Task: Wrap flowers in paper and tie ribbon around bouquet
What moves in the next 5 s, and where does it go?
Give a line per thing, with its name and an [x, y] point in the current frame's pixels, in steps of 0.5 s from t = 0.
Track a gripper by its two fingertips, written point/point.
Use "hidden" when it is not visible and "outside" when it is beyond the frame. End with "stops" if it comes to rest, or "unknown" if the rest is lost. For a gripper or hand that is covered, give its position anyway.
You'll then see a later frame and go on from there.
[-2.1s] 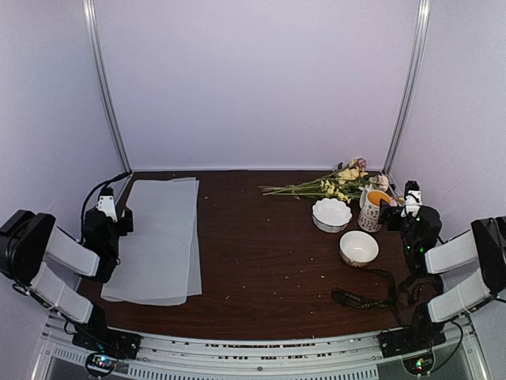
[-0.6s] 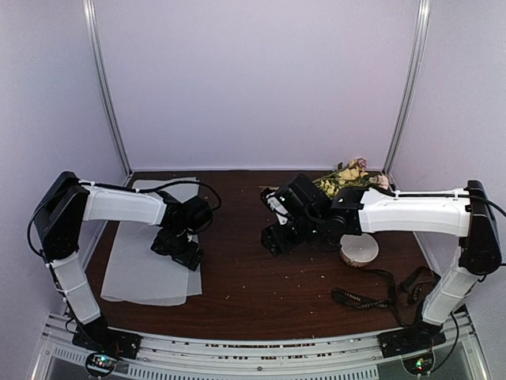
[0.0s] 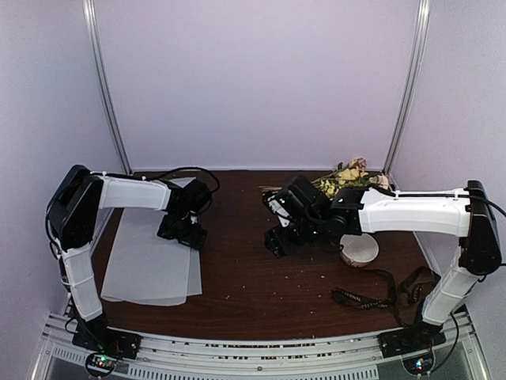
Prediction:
white wrapping paper: [155, 241] [154, 241] [170, 243] [199, 247] [206, 234] [197, 223] [193, 232] [206, 237] [213, 246] [214, 250] [219, 255]
robot's left gripper: [171, 238]/[197, 247] [180, 242]/[191, 243] [182, 241]/[182, 241] [217, 206]/[217, 206] [165, 193]/[165, 193] [156, 193]/[156, 193] [186, 187]/[186, 187] [151, 181]/[151, 181] [144, 207]/[144, 207] [134, 185]/[151, 197] [135, 184]/[159, 197]
robot's right gripper: [266, 246]/[288, 233] [270, 244]/[292, 230] [272, 238]/[295, 225] [295, 224]/[320, 212] [311, 221]/[336, 212] [278, 224]/[299, 214] [277, 237]/[296, 228] [299, 208]/[320, 203] [287, 229]/[307, 222] [277, 258]/[295, 249] [296, 225]/[315, 222]

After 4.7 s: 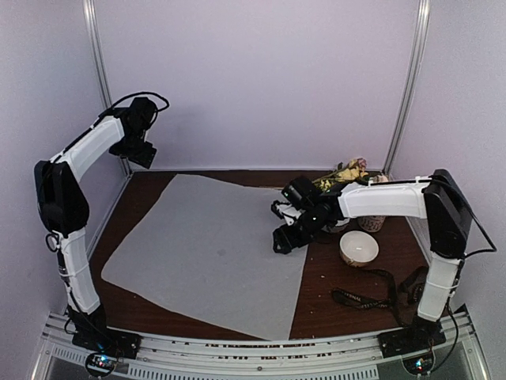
white wrapping paper: [217, 253] [220, 256] [217, 255] [214, 254] [212, 252] [217, 261] [217, 264] stops
robot's left gripper: [122, 155]/[146, 165] [151, 231]/[174, 247] [149, 255]/[173, 269] [149, 254]/[173, 268] [142, 250]/[165, 261] [153, 229]/[175, 241] [155, 219]/[176, 232] [151, 182]/[175, 196] [152, 192]/[177, 205] [155, 196]/[179, 208] [150, 196]/[174, 207]
robot's right gripper: [276, 250]/[294, 242] [298, 238]/[319, 234] [293, 262]/[312, 263] [287, 257]/[292, 258] [268, 240]/[268, 240] [288, 275]/[289, 275] [292, 264]/[304, 261] [343, 162]/[355, 167] [328, 150]/[338, 156] [329, 157]/[341, 168] [332, 160]/[341, 172]

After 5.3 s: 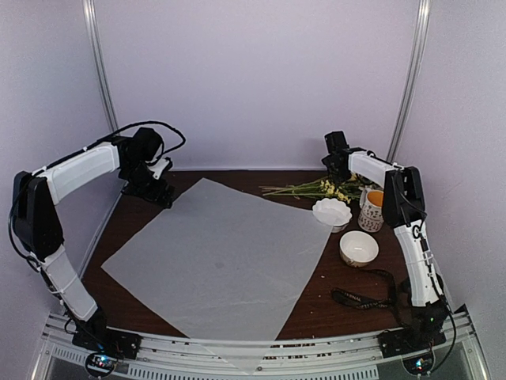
mauve flower stem: [326, 179] [328, 170] [332, 151] [273, 95] [254, 143] [235, 193] [223, 226] stops
peach rose stem: [344, 186] [344, 186] [344, 186] [344, 186] [344, 186] [344, 186] [344, 186] [344, 186] [344, 186] [344, 186] [349, 176]
robot's left gripper: [147, 197]/[171, 206] [145, 197]/[169, 206] [145, 197]/[169, 205] [140, 189]/[164, 196] [132, 184]/[156, 187] [133, 186]/[157, 189] [134, 187]/[158, 190] [135, 191]/[159, 195] [137, 195]/[161, 199] [136, 197]/[160, 201] [135, 198]/[159, 203]
robot's right gripper: [332, 163]/[340, 178] [338, 171]/[338, 171] [339, 133]/[340, 134] [283, 82]/[283, 82] [208, 146]/[208, 146] [205, 192]/[206, 192] [271, 160]/[282, 165] [347, 151]/[365, 159] [374, 178]/[393, 185] [374, 178]/[389, 185] [386, 178]/[386, 178]

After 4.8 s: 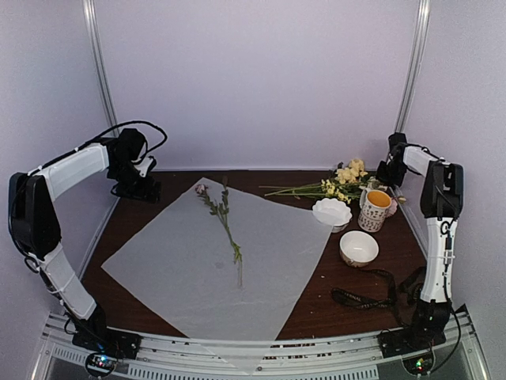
peach rose stem: [344, 186] [360, 156] [381, 110] [347, 98] [271, 111] [249, 122] [250, 110] [264, 98] [271, 104] [273, 110] [276, 129]
small yellow blossom sprig: [327, 189] [340, 184] [364, 169] [331, 176] [257, 200] [237, 200] [245, 189] [259, 184] [260, 194] [259, 199] [263, 207]
pink rose stem: [357, 199] [371, 203] [375, 205] stops
robot's left gripper: [136, 198]/[159, 203] [136, 198]/[160, 203] [144, 186]/[167, 193] [164, 173]/[185, 185] [237, 124]/[254, 137] [247, 148]/[248, 149] [247, 130]/[248, 131] [268, 131]/[268, 131] [275, 137]/[276, 137] [271, 135]/[271, 136] [277, 159]/[278, 159]
robot's right gripper: [383, 183]/[384, 183] [401, 127]/[402, 127] [403, 73]/[403, 73] [394, 41]/[395, 41] [302, 70]/[302, 70] [273, 87]/[274, 87] [298, 96]/[318, 99] [287, 161]/[300, 174] [262, 153]/[267, 166] [277, 163]/[288, 176] [278, 193]/[295, 202]

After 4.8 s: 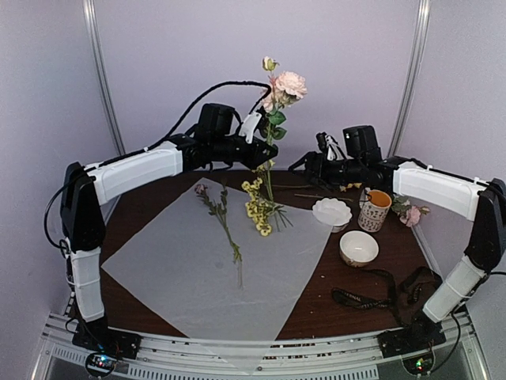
peach rose stem: [276, 127] [277, 135] [271, 128] [220, 107] [208, 97] [222, 168] [232, 214] [233, 223] stops
small yellow blossom sprig: [263, 207] [263, 207] [262, 193] [272, 216] [273, 169] [276, 144] [265, 143] [233, 155] [213, 183] [209, 220] [208, 227]
robot's left gripper: [276, 153]/[277, 154] [280, 160]/[280, 160] [271, 153]/[272, 153] [223, 127]/[224, 127] [215, 124]/[216, 124] [222, 193]/[223, 192] [219, 210]/[232, 205] [189, 193]/[212, 189] [163, 197]/[187, 193] [160, 197]/[184, 195] [152, 189]/[177, 190]
robot's right gripper: [288, 171]/[303, 181] [273, 220]/[290, 226] [283, 226]/[284, 226] [294, 244]/[295, 244] [297, 205]/[298, 205] [300, 179]/[301, 179] [287, 184]/[288, 184] [258, 193]/[259, 193] [221, 215]/[235, 213] [248, 191]/[279, 184] [373, 142]/[401, 151]

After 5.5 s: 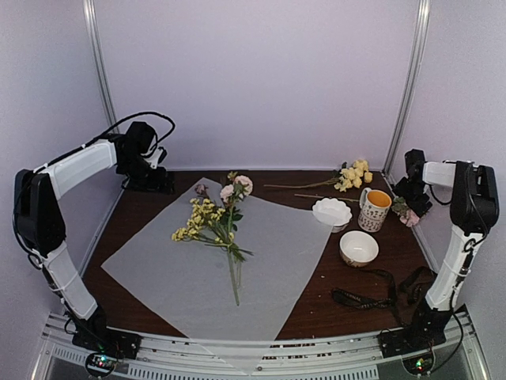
pink rose stem: [377, 206] [373, 202] [371, 187] [362, 119] [315, 122] [267, 125] [234, 129] [231, 144] [219, 173] [208, 162] [204, 131]
robot's left gripper: [149, 190]/[174, 193] [149, 192]/[174, 195] [149, 191]/[174, 195] [147, 178]/[171, 182] [205, 147]/[221, 162] [235, 151]/[242, 159] [232, 160]/[232, 160] [226, 161]/[226, 161] [210, 167]/[210, 167] [206, 142]/[206, 142] [202, 124]/[202, 124]
robot's right gripper: [401, 195]/[419, 212] [405, 201]/[410, 208] [413, 181]/[414, 181] [398, 74]/[399, 74] [313, 63]/[313, 63] [245, 80]/[246, 81] [249, 84]/[250, 84] [242, 83]/[267, 86] [252, 80]/[282, 84] [246, 116]/[276, 114] [261, 124]/[289, 122]

